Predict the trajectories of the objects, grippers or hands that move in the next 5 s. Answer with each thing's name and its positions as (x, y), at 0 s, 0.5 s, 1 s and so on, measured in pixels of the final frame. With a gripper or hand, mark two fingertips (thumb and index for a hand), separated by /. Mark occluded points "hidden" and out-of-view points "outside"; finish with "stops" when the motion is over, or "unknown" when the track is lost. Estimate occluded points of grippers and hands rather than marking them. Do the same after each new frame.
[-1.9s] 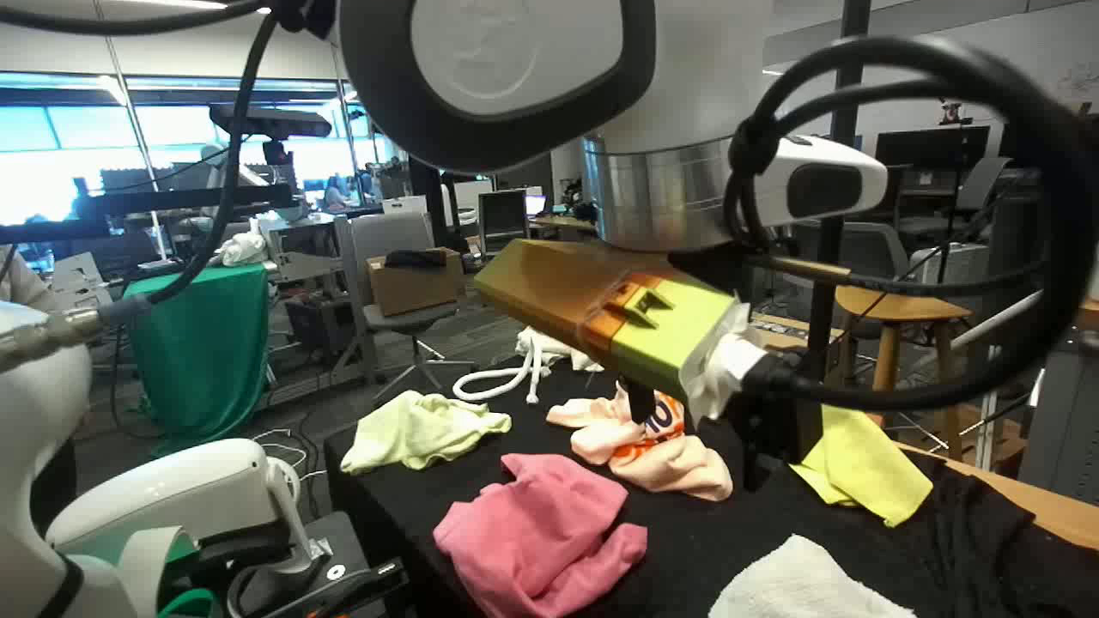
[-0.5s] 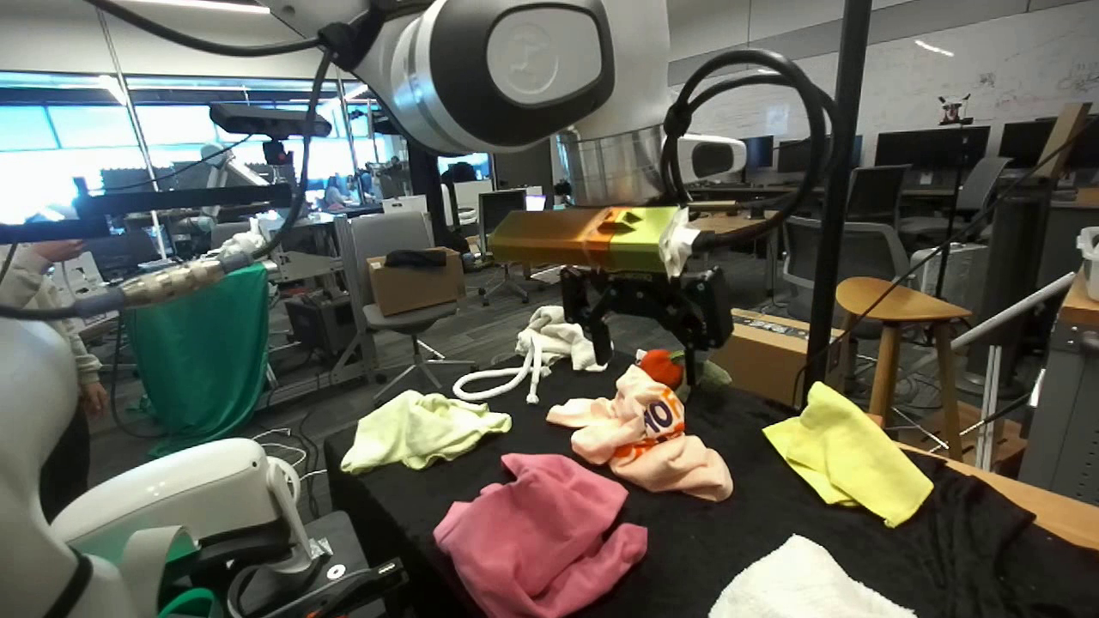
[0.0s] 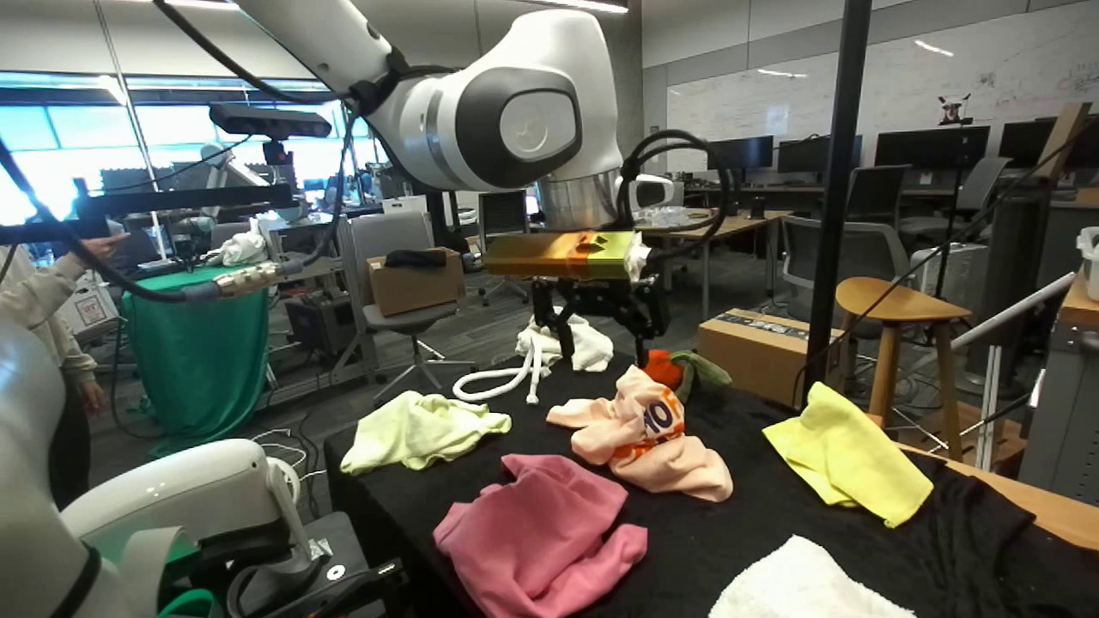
human hand on the left: (117, 237)/(129, 242) (135, 237)/(151, 244) (151, 240)/(168, 245) (168, 247)/(182, 252) (187, 242)/(201, 247) (216, 238)/(230, 243) (224, 238)/(240, 242) (235, 234)/(247, 239) (232, 233)/(246, 239) (229, 240)/(243, 245) (233, 248)/(245, 253)
human hand on the right: (103, 395)/(98, 414) (91, 396)/(86, 413) (89, 388)/(86, 403) (107, 386)/(106, 403) (149, 374)/(148, 393) (184, 354)/(179, 373) (204, 343)/(200, 360) (209, 330)/(207, 348) stops
gripper: (643, 364)/(573, 357) (606, 359)/(543, 357) (580, 353)/(524, 354) (591, 356)/(538, 356) (599, 351)/(547, 350) (598, 328)/(550, 330) (574, 314)/(531, 315) (567, 306)/(527, 306) (562, 304)/(523, 303) (558, 301)/(520, 300) (558, 312)/(520, 310)

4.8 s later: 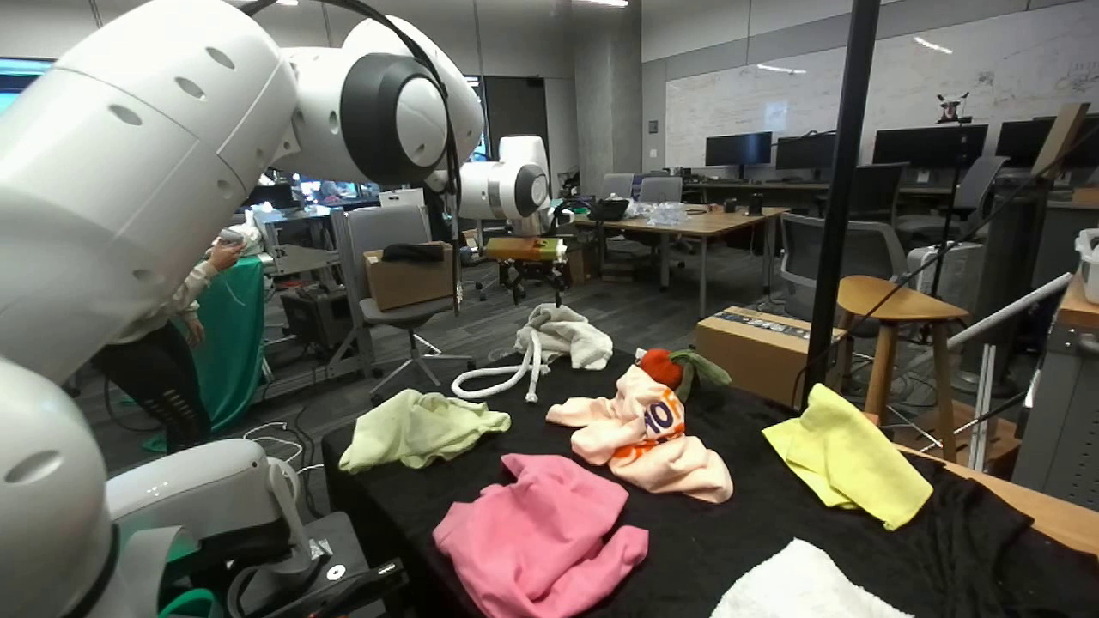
white cloth: (565, 340) (565, 340) (565, 340) (565, 340) (565, 340) (565, 341) (565, 342) (566, 342) (569, 335) (580, 325) (602, 328)
human hand on the left: (230, 242)/(244, 247) (237, 257)/(247, 262) outside outside outside outside outside outside outside outside (163, 176)/(176, 181)
gripper: (558, 305)/(520, 304) (559, 321)/(521, 319) (563, 327)/(527, 324) (573, 328)/(537, 325) (585, 325)/(549, 324) (586, 336)/(551, 335) (580, 341)/(568, 341) (572, 344)/(569, 344) (579, 327)/(576, 327) (597, 296)/(594, 296) (625, 261)/(623, 261)

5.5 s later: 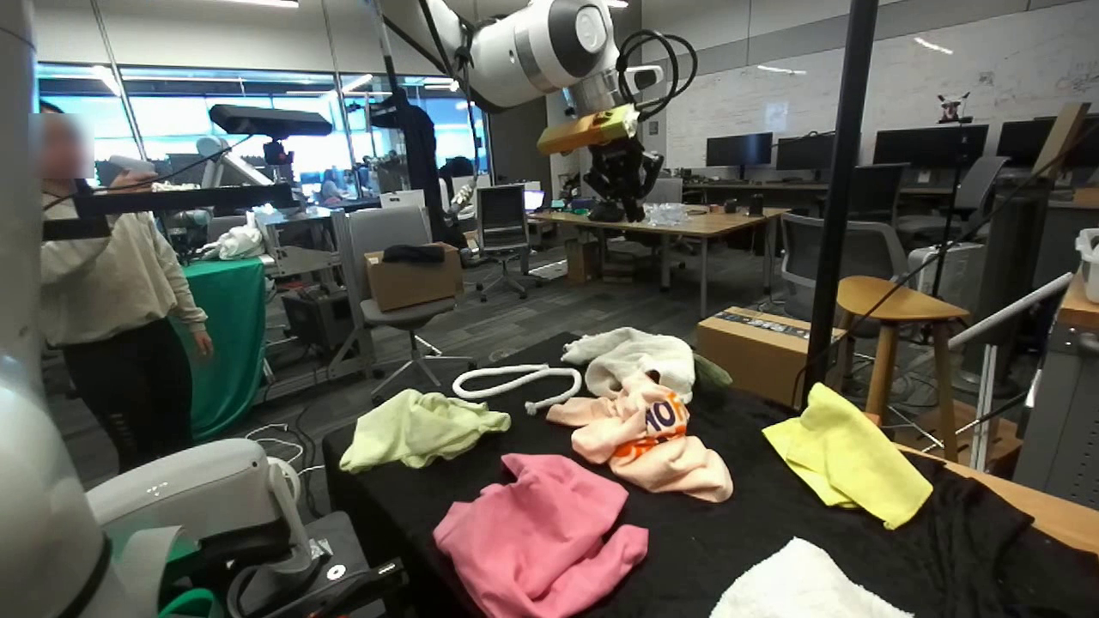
human hand on the left: (141, 173)/(160, 179) (130, 217)/(148, 220) (118, 250)/(142, 255) (123, 259)/(147, 267) (132, 263)/(160, 276) (134, 259)/(160, 278) (127, 264)/(149, 282) (120, 269)/(138, 287) (115, 272)/(130, 290) (114, 268)/(131, 286) (117, 263)/(136, 280)
gripper: (641, 219)/(637, 219) (644, 238)/(640, 239) (637, 333)/(610, 331) (593, 393)/(549, 377) (545, 419)/(507, 395) (503, 420)/(476, 393) (474, 422)/(453, 396) (463, 431)/(444, 404) (446, 442)/(433, 411) (431, 443)/(424, 422) (432, 430)/(431, 429)

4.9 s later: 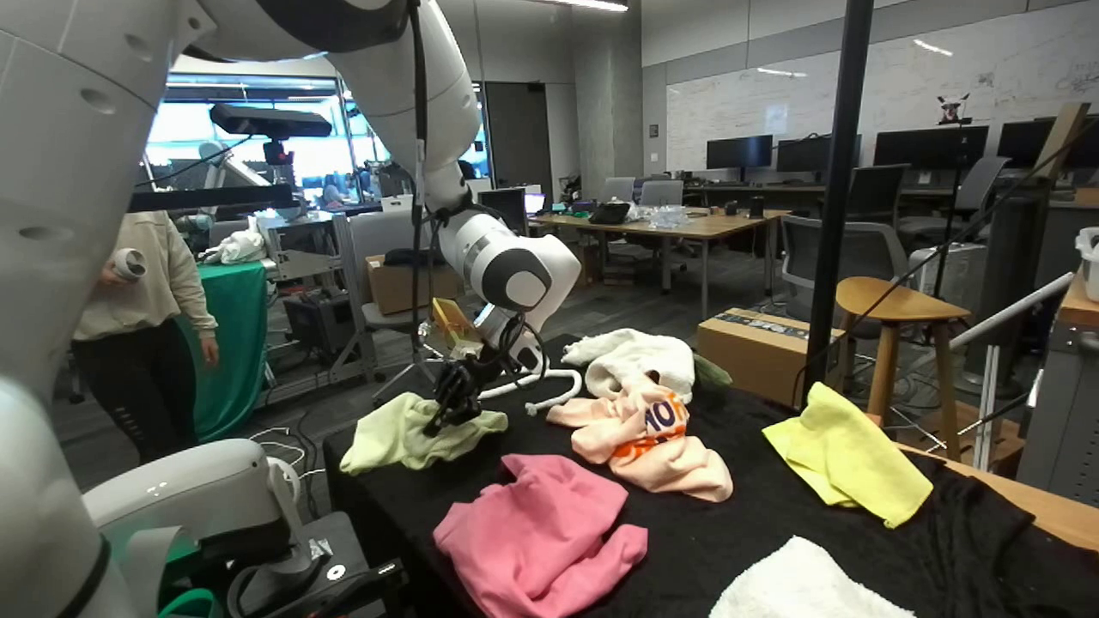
pale green cloth: (419, 429) (430, 420) (459, 402) (527, 369) (566, 350) (580, 343) (594, 336) (590, 346) (575, 367) (561, 385) (561, 385)
human hand on the left: (117, 266)/(132, 282) (125, 246)/(147, 259) (141, 227)/(164, 235) (165, 216)/(188, 220) (179, 212)/(201, 216) (182, 215)/(205, 221) (186, 217)/(208, 226) (189, 223)/(214, 233) (192, 232)/(222, 242) (169, 252)/(197, 262) (135, 264)/(166, 271)
gripper: (429, 435)/(426, 428) (450, 413)/(449, 410) (502, 358)/(501, 356) (557, 304)/(555, 302) (607, 252)/(605, 251) (638, 228)/(636, 227) (625, 252)/(623, 251) (573, 267)/(572, 266) (572, 292)/(558, 284) (607, 306)/(570, 283) (654, 342)/(614, 314)

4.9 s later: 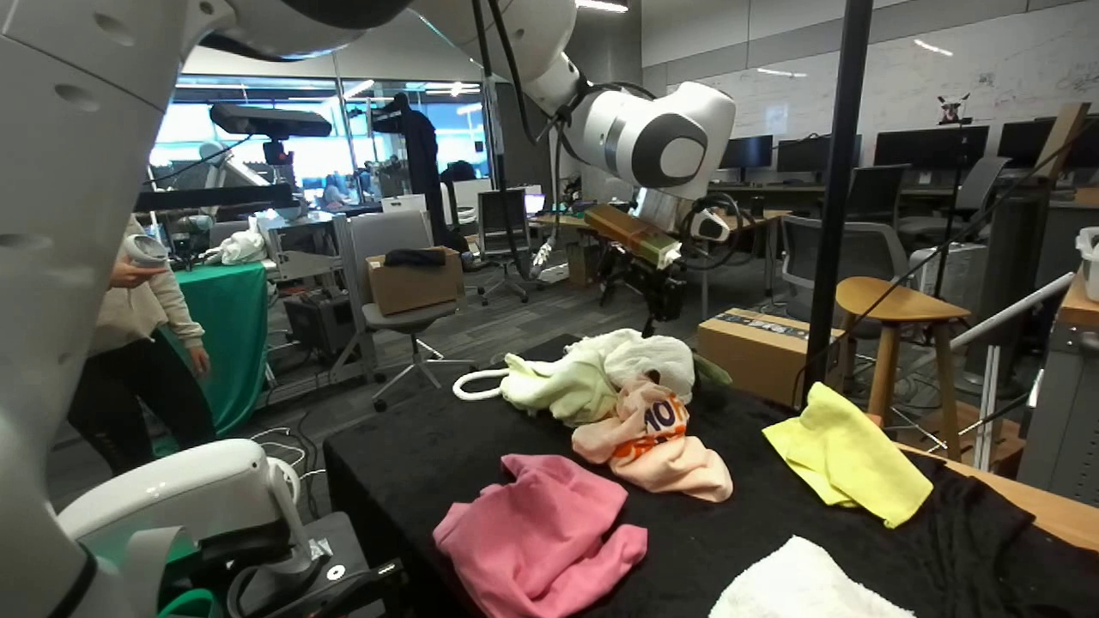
human hand on the left: (136, 263)/(167, 270) (129, 274)/(163, 278) (133, 289)/(170, 291) (137, 307)/(173, 306) (148, 320)/(182, 313) (162, 329)/(196, 320) (169, 345)/(201, 334) (175, 355)/(203, 341) outside outside outside
human hand on the right: (208, 362)/(203, 379) (227, 362)/(225, 381) (246, 362)/(241, 381) (240, 365)/(236, 384) stops
gripper: (647, 337)/(607, 310) (722, 374)/(674, 343) (820, 373)/(759, 342) (893, 385)/(815, 355) (910, 400)/(825, 379) (886, 401)/(809, 388) (861, 415)/(792, 403) (866, 434)/(797, 420) (875, 432)/(806, 420) (869, 433)/(802, 421) (848, 443)/(808, 434)

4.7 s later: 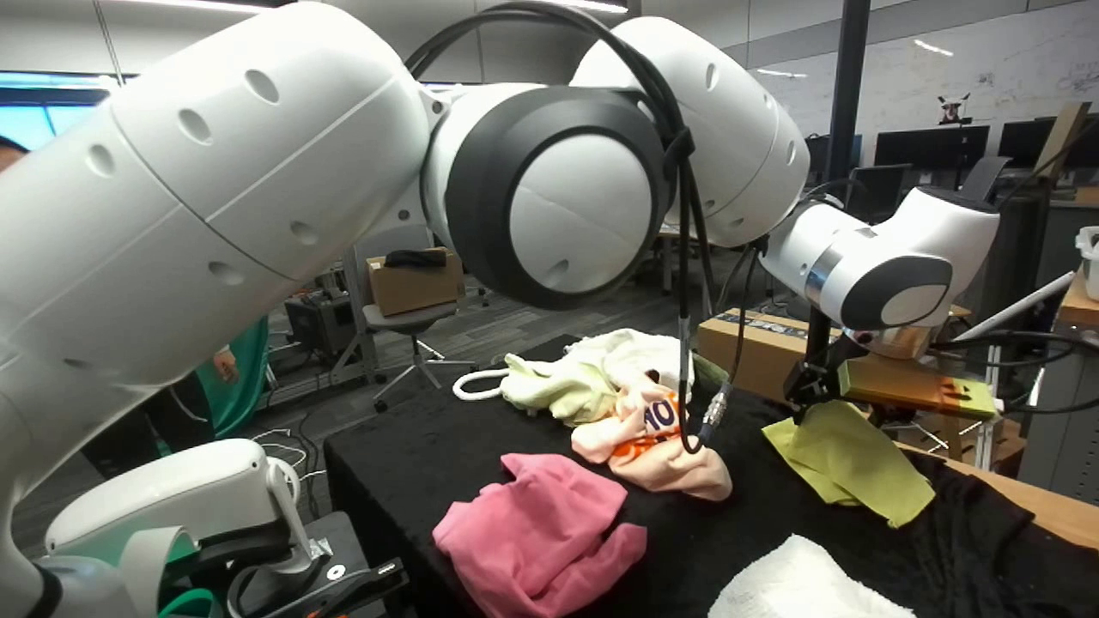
yellow cloth: (848, 462) (850, 459) (852, 455) (859, 438) (877, 391) (850, 352) (772, 324) (694, 295) (647, 307) (609, 313) (586, 304)
human hand on the left: outside outside outside outside outside outside outside (172, 211)/(191, 215) (183, 211)/(202, 215) (194, 211)/(213, 214) (200, 215)/(221, 216)
human hand on the right: (234, 364)/(230, 383) (234, 367)/(230, 386) (235, 370)/(230, 389) (235, 374)/(230, 393) (235, 377)/(230, 396) (231, 377)/(226, 396) (221, 371)/(217, 390) (212, 366)/(208, 385) stops
gripper: (866, 437)/(800, 425) (843, 441)/(817, 435) (841, 433)/(840, 433) (851, 410)/(849, 409) (867, 359)/(865, 359) (847, 280)/(845, 280) (776, 242)/(774, 242) (682, 249)/(681, 249) (621, 274)/(619, 274) (580, 277)/(579, 277) (570, 265)/(569, 265)

